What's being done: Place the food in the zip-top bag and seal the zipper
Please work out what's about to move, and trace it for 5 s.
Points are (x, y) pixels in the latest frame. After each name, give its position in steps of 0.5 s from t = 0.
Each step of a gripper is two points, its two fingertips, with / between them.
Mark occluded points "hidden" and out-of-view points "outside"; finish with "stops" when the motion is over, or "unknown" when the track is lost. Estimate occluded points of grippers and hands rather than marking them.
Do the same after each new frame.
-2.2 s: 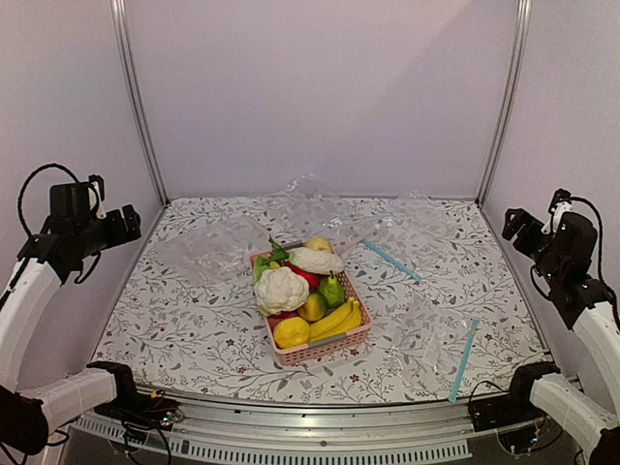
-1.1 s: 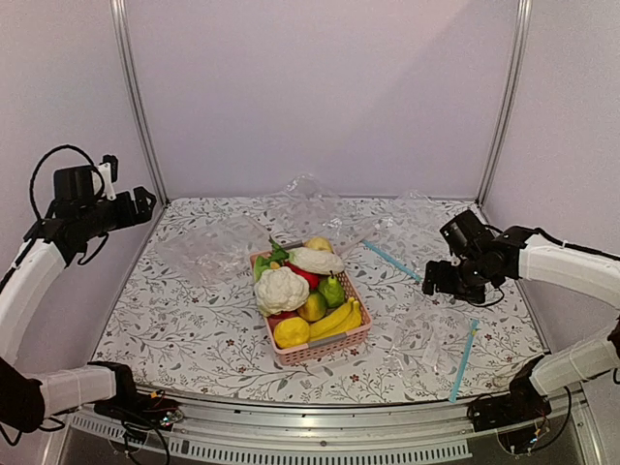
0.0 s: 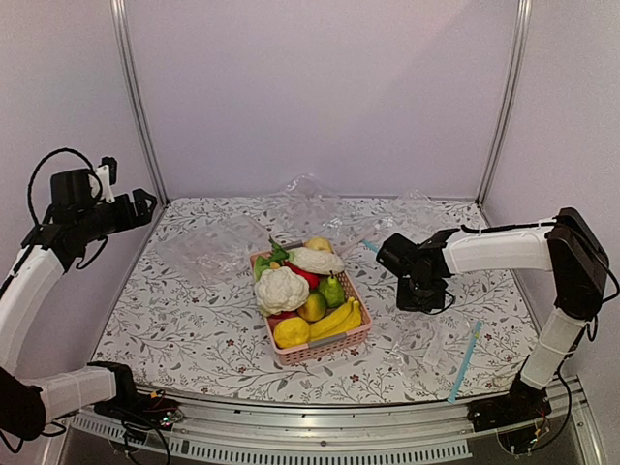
clear zip-top bag with blue zipper: (435, 350) (425, 328) (391, 251) (365, 253) (341, 255) (326, 256) (325, 258) (316, 249) (304, 218) (294, 189) (292, 189)
robot's left gripper: (124, 209)/(156, 201) (144, 210)/(175, 205) (208, 218)/(239, 221) (253, 232)/(282, 238) (297, 252)/(324, 260) (313, 252)/(340, 258) (314, 249)/(318, 250) (309, 231)/(309, 231) (283, 185)/(283, 185) (268, 160)/(268, 160) (259, 156)/(259, 156)
robot's right gripper: (418, 305)/(419, 305) (420, 277)/(420, 277) (406, 206)/(406, 206) (372, 202)/(372, 202) (340, 191)/(341, 191) (334, 192)/(334, 193) (332, 195)/(339, 197) (362, 191)/(404, 204) (371, 204)/(396, 222) (335, 193)/(339, 216) (330, 177)/(325, 193)

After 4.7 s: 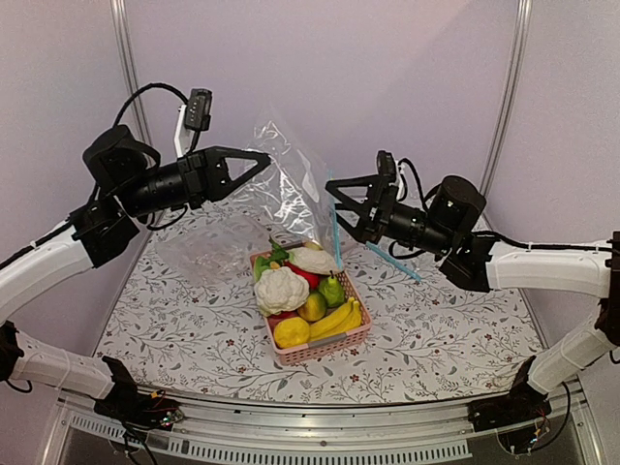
clear zip-top bag with blue zipper: (292, 189) (292, 189) (301, 195) (324, 218) (299, 272) (290, 287) (290, 289) (289, 287) (287, 278) (284, 292) (285, 292)
robot's left gripper: (267, 156)/(267, 156) (256, 164)/(256, 164) (250, 175)/(252, 177) (200, 172)/(219, 176) (231, 168)/(235, 187) (259, 199)/(256, 216) (261, 207)/(258, 217) (262, 214)/(261, 216) (261, 219)/(261, 219) (261, 229)/(261, 229) (262, 233)/(262, 233)
robot's right gripper: (329, 186)/(328, 209) (331, 177)/(328, 187) (340, 186)/(340, 186) (343, 193)/(343, 193) (304, 257)/(304, 257) (295, 274)/(295, 274) (295, 276)/(295, 276) (295, 276)/(295, 276) (291, 271)/(305, 264) (284, 235)/(295, 229) (271, 249)/(279, 244)

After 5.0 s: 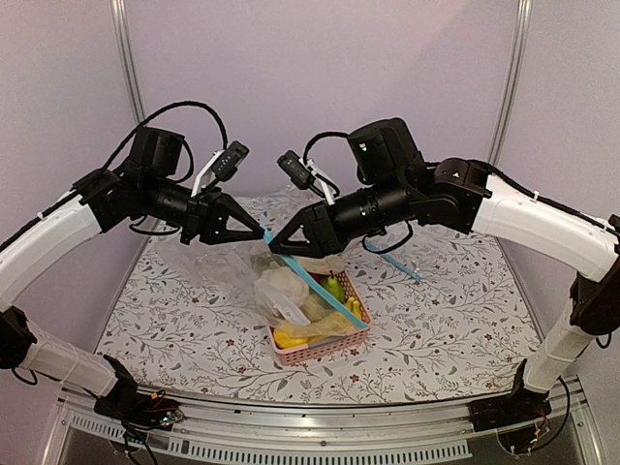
clear zip-top bag with blue zipper: (285, 292) (285, 294) (285, 296) (284, 294) (279, 287) (271, 279) (259, 272) (248, 265) (242, 261) (251, 268) (264, 278)
robot's left gripper: (262, 233)/(262, 233) (262, 235)/(262, 235) (262, 235)/(262, 235) (258, 229)/(258, 229) (250, 220)/(250, 220) (245, 214)/(245, 214) (234, 207)/(234, 207) (224, 197)/(224, 197) (220, 194)/(220, 194) (220, 194)/(220, 194) (241, 215)/(241, 215)
robot's right gripper: (271, 249)/(279, 245) (273, 249)/(276, 247) (274, 249)/(276, 247) (274, 246)/(276, 246) (280, 248)/(281, 247) (284, 252)/(285, 251) (289, 262)/(290, 261) (294, 268)/(295, 268) (297, 273)/(298, 272) (297, 274)/(301, 271) (301, 248)/(327, 235)

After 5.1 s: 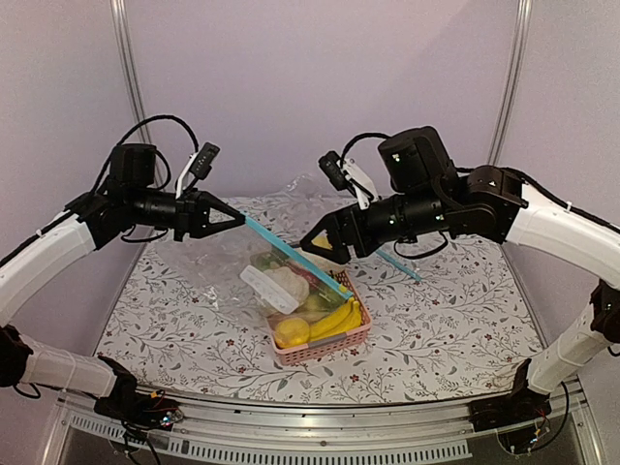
robot's right gripper: (303, 245)/(329, 232) (297, 249)/(323, 237) (294, 248)/(319, 238) (291, 252)/(314, 241) (292, 251)/(315, 240) (292, 243)/(315, 234) (291, 244)/(313, 235) (290, 248)/(311, 240) (289, 244)/(310, 236) (290, 244)/(311, 237) (289, 248)/(309, 241)

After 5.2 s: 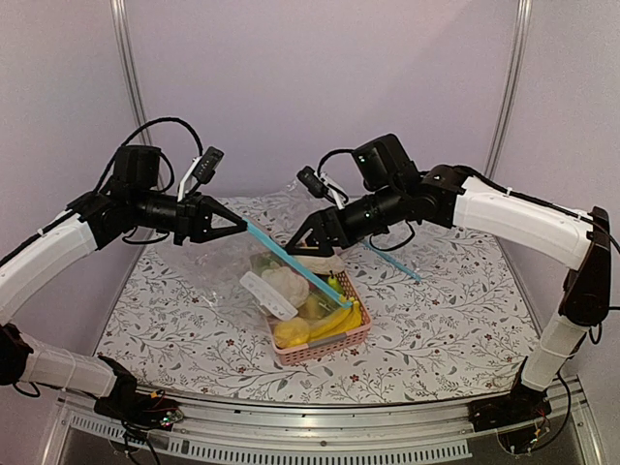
clear zip-top bag with blue zipper: (267, 288) (267, 289) (267, 289) (268, 289) (269, 290) (269, 290) (279, 283) (289, 330) (295, 360) stops
robot's left gripper: (246, 226)/(246, 226) (246, 226)/(246, 226) (246, 226)/(246, 226) (247, 227)/(247, 227) (248, 230)/(248, 230) (248, 230)/(248, 230) (250, 215)/(250, 223) (223, 173)/(232, 181) (221, 283)/(236, 277) (236, 339)/(254, 332) (255, 346)/(266, 342)
robot's right gripper: (289, 250)/(308, 243) (285, 258)/(303, 250) (282, 268)/(296, 262) (284, 260)/(286, 259) (290, 246)/(299, 242) (287, 274)/(297, 269) (299, 262)/(301, 261) (361, 203)/(365, 200) (329, 299)/(345, 293) (314, 284)/(333, 280) (312, 279)/(332, 275)

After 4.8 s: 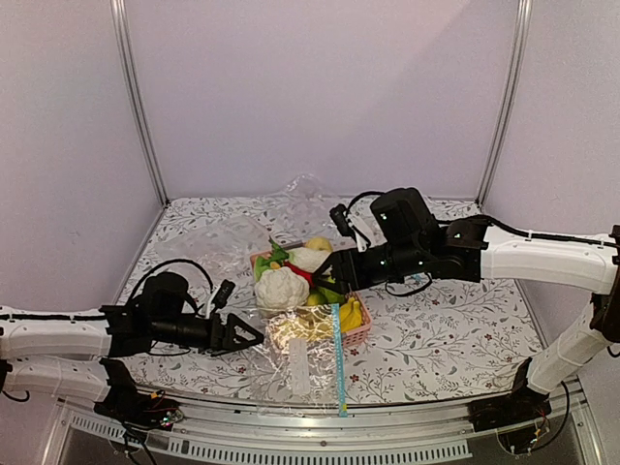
clear zip-top bag with blue zipper: (295, 360) (291, 359) (274, 305) (287, 283) (295, 266) (295, 261) (292, 262) (280, 273) stops
robot's left gripper: (249, 344)/(263, 339) (259, 341)/(259, 341) (246, 292)/(246, 292) (264, 248)/(264, 248) (255, 241)/(255, 241) (249, 238)/(249, 238) (253, 236)/(253, 236) (261, 248)/(261, 248) (264, 248)/(264, 248) (262, 249)/(262, 249) (258, 251)/(259, 250)
robot's right gripper: (312, 280)/(332, 276) (315, 271)/(335, 268) (344, 248)/(363, 248) (347, 255)/(368, 259) (349, 246)/(363, 251) (350, 248)/(360, 253) (328, 259)/(334, 262) (296, 271)/(305, 272) (285, 279)/(297, 278) (282, 287)/(293, 285) (289, 283)/(289, 283)

